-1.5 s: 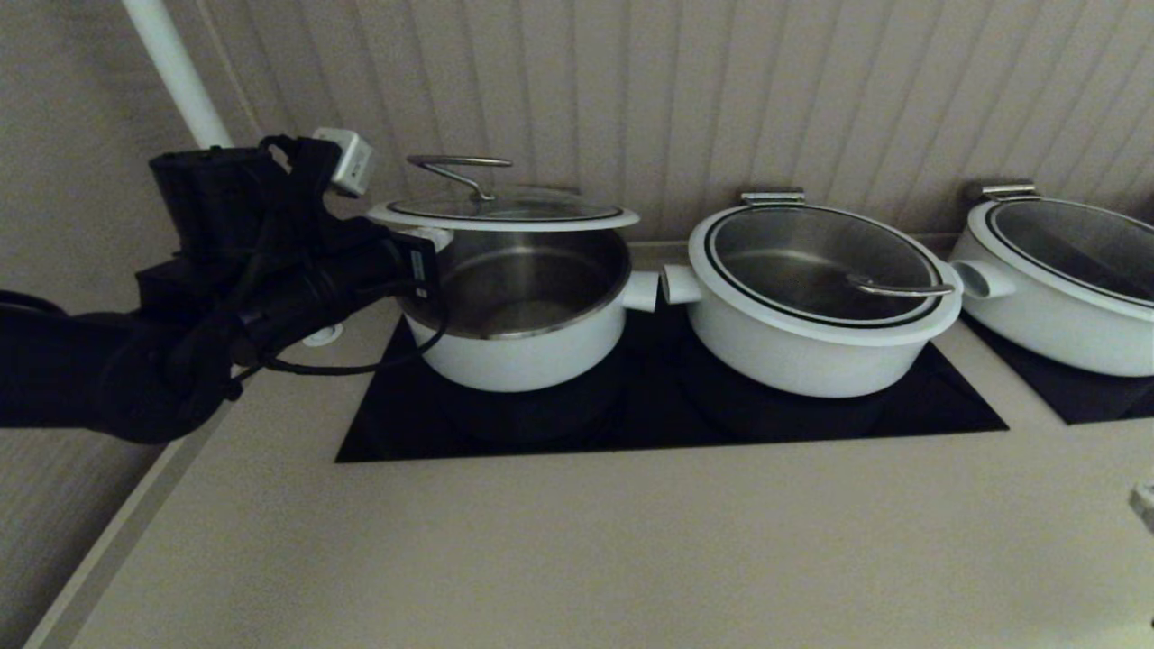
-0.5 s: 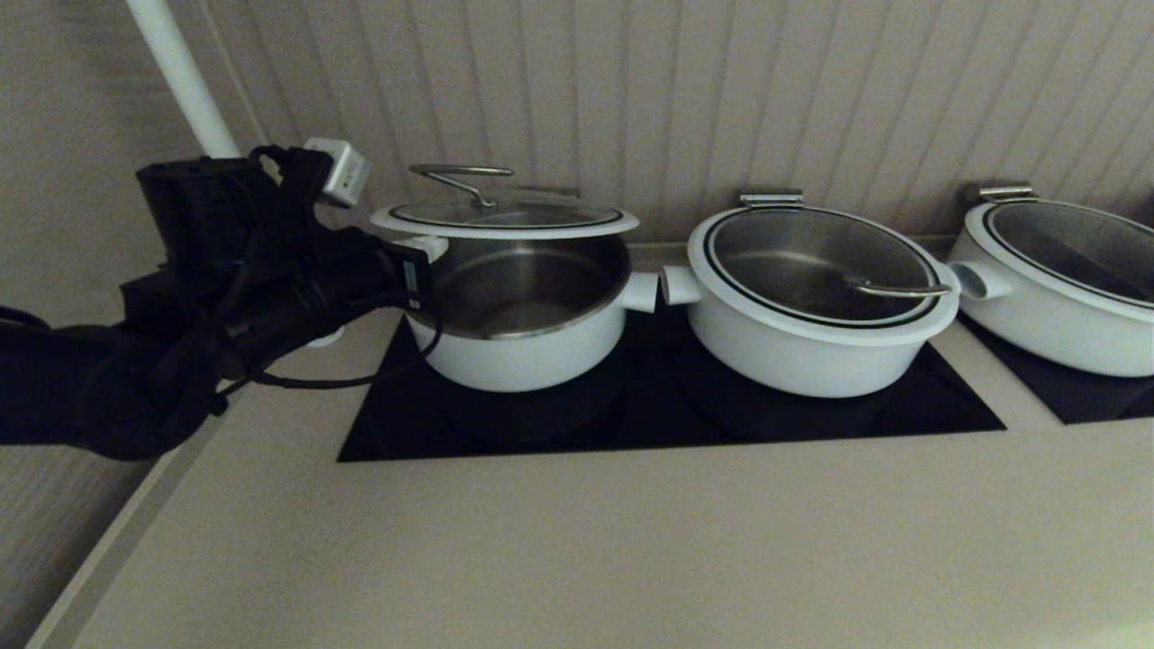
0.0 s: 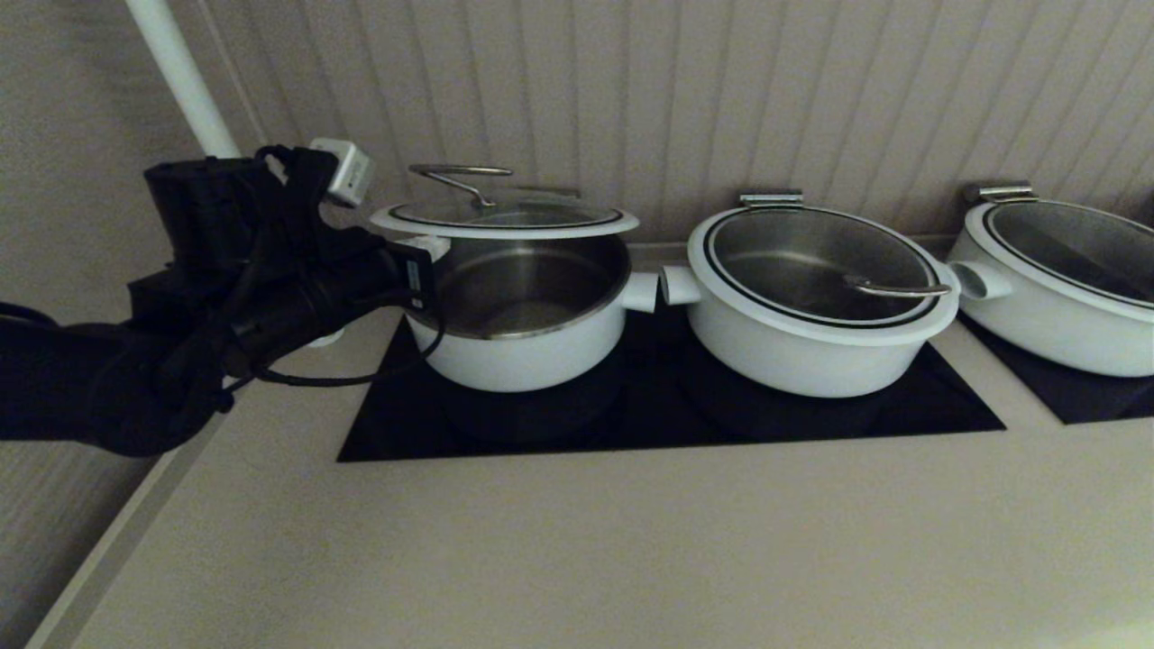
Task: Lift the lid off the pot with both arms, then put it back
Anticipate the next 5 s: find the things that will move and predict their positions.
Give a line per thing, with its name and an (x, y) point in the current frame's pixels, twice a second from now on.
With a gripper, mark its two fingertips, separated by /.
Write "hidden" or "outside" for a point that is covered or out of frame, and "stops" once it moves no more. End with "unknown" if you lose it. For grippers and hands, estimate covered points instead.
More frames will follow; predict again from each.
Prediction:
glass pot lid with white rim and metal handle: (505, 215) (505, 211) (505, 208) (505, 204) (505, 195) (506, 185) (507, 178) (507, 174) (507, 169) (507, 164) (507, 156)
robot's left gripper: (444, 241)/(447, 242) (445, 241)/(448, 242) (451, 233)/(454, 233) (453, 217)/(456, 217) (449, 199)/(451, 200) (444, 168)/(447, 168) (448, 170)/(451, 170) (451, 164)/(453, 164) (453, 142)/(456, 142) (455, 140)/(458, 140) (457, 131)/(460, 131)

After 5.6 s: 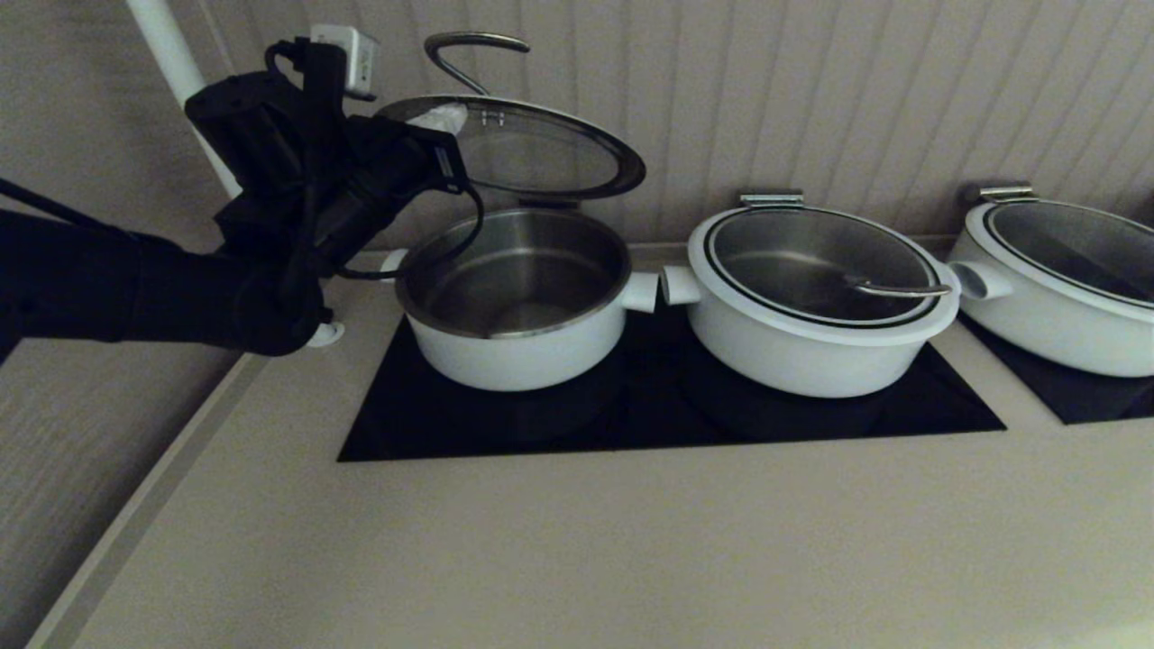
glass pot lid with white rim and metal handle: (508, 146) (510, 133) stops
robot's left gripper: (460, 110)/(462, 111) (461, 83)/(464, 83) (463, 65)/(466, 65) (467, 75)/(469, 75) (466, 80)/(468, 80) (456, 91)/(459, 92) (448, 100)/(451, 101) (420, 69)/(423, 70) outside (441, 12)/(444, 12) (451, 28)/(454, 28)

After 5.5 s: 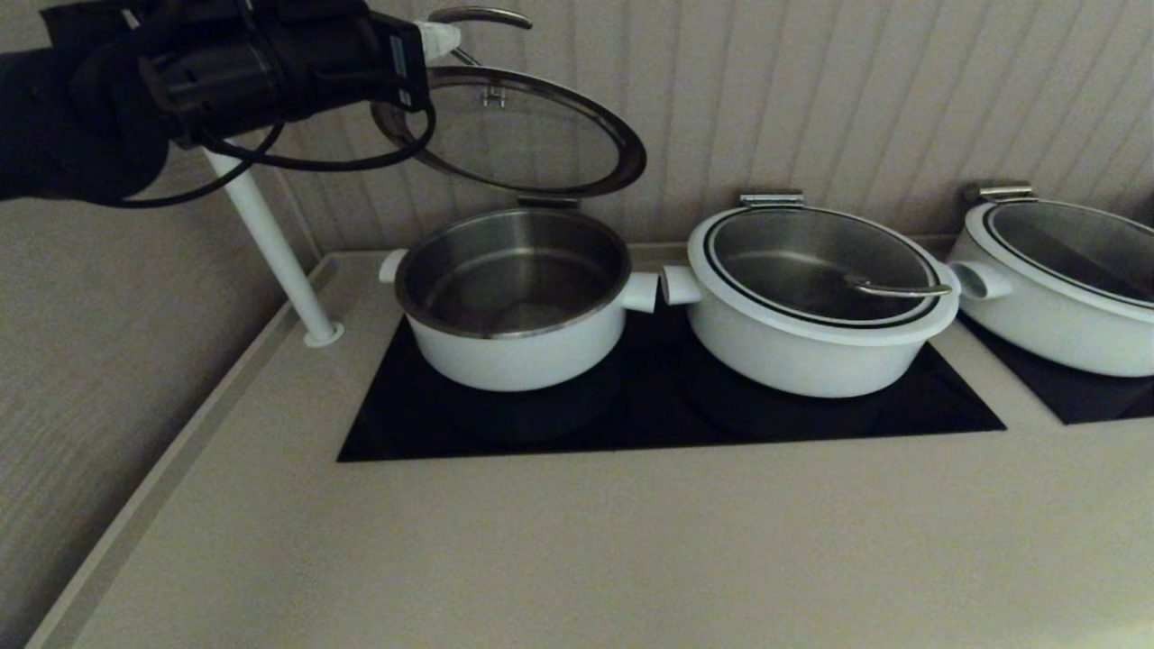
glass pot lid with white rim and metal handle: (510, 130) (510, 130) (510, 130) (510, 130) (510, 130) (510, 130) (510, 131) (510, 134) (508, 144) (507, 157) (507, 158)
robot's left gripper: (456, 40)/(459, 40) (464, 50)/(467, 51) (474, 52)/(477, 53) (474, 65)/(477, 65) (468, 75)/(471, 76) (463, 24)/(466, 24) (475, 51)/(478, 52) (467, 63)/(469, 64) (464, 73)/(467, 74) (463, 100)/(466, 101) (457, 98)/(460, 99)

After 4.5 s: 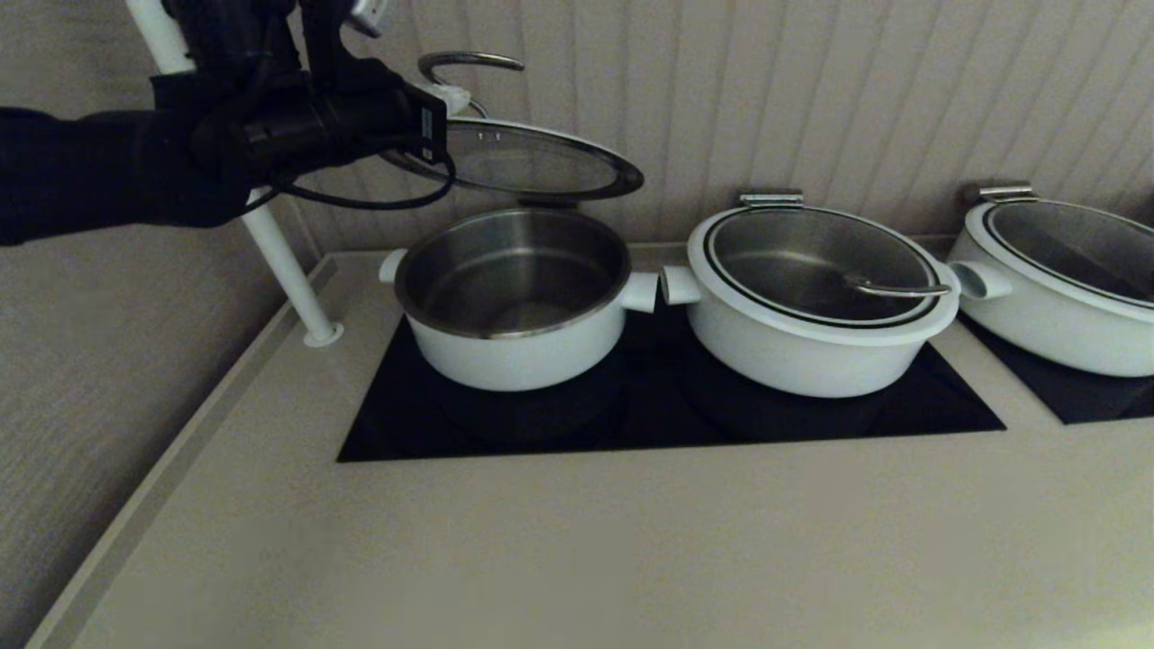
glass pot lid with white rim and metal handle: (507, 157) (507, 158) (507, 166) (507, 177) (506, 183) (505, 189) (505, 198) (505, 209) (506, 217) (507, 225) (508, 234)
robot's left gripper: (464, 98)/(466, 99) (458, 98)/(460, 99) (456, 123)/(459, 124) (455, 144)/(457, 145) (452, 151)/(455, 152) (450, 163)/(453, 164) (452, 177)/(454, 178) (453, 211)/(455, 212) (453, 224)/(455, 225) (454, 234)/(456, 235) (455, 255)/(457, 256)

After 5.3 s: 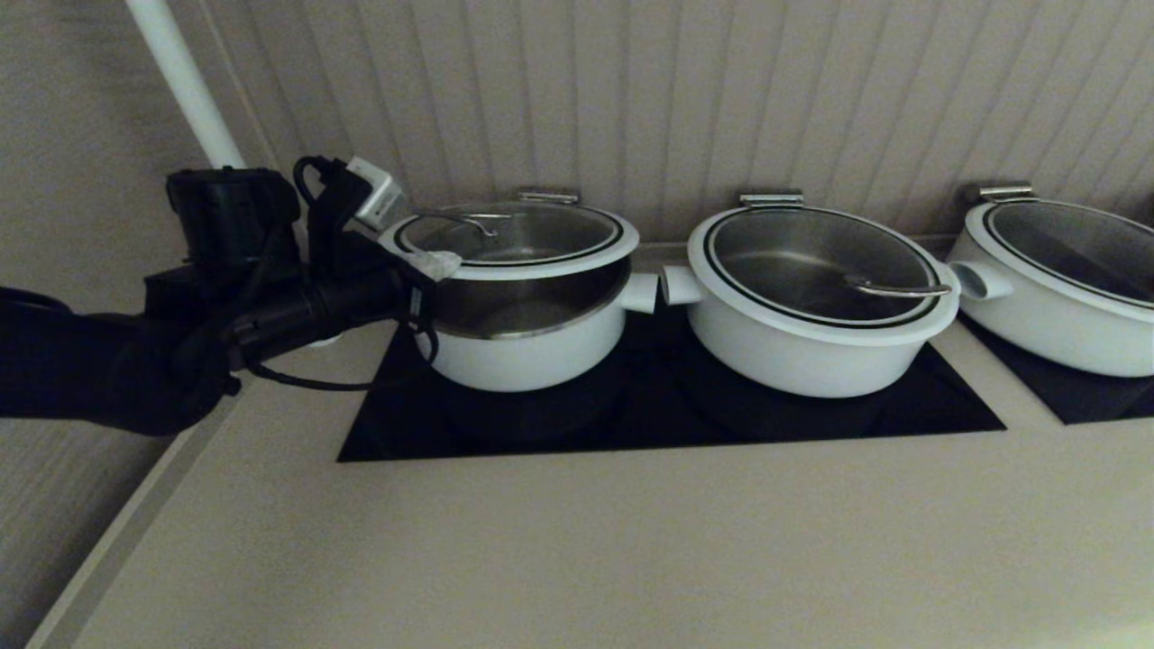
glass pot lid with white rim and metal handle: (508, 238) (510, 246) (511, 254) (513, 260) (514, 263) stops
robot's left gripper: (456, 259)/(458, 261) (460, 271)/(463, 272) (462, 287)/(464, 289) (457, 298)/(459, 299) (458, 301)/(460, 302) (460, 313)/(462, 314) (461, 316)/(463, 317) (458, 327)/(460, 328) (454, 331)/(456, 332) (428, 343)/(431, 344) (374, 351)/(377, 352)

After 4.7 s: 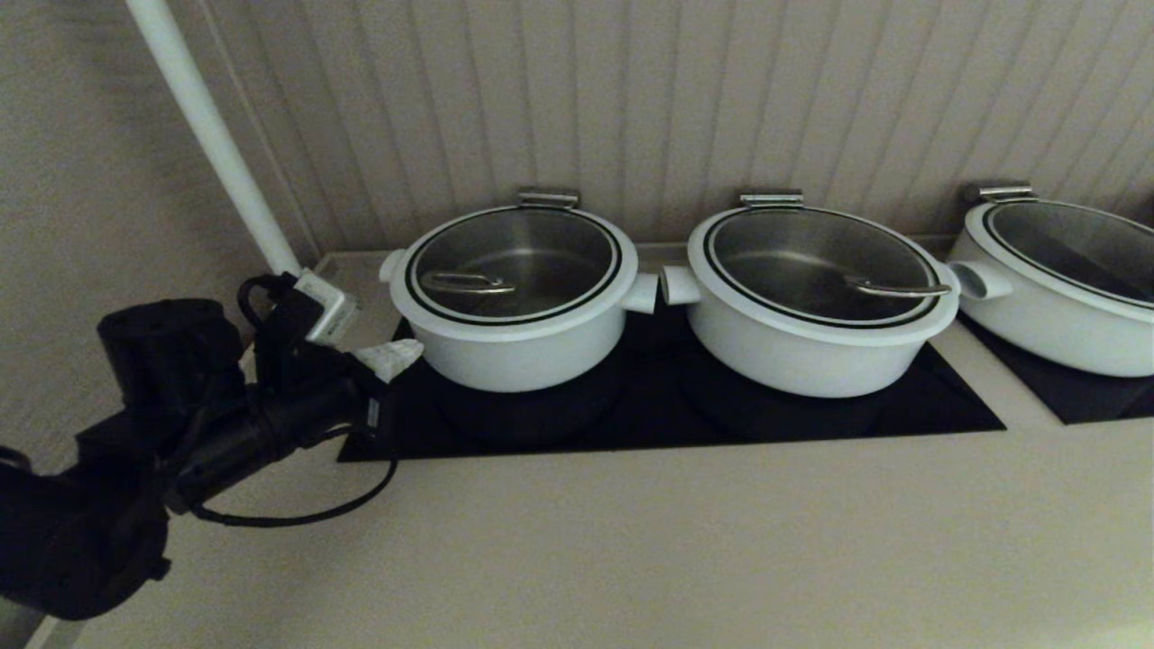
robot's left gripper: (415, 345)/(418, 346) (349, 354)/(352, 356) (283, 351)/(286, 352) (230, 397)/(234, 398) (157, 546)/(161, 547) outside outside stops

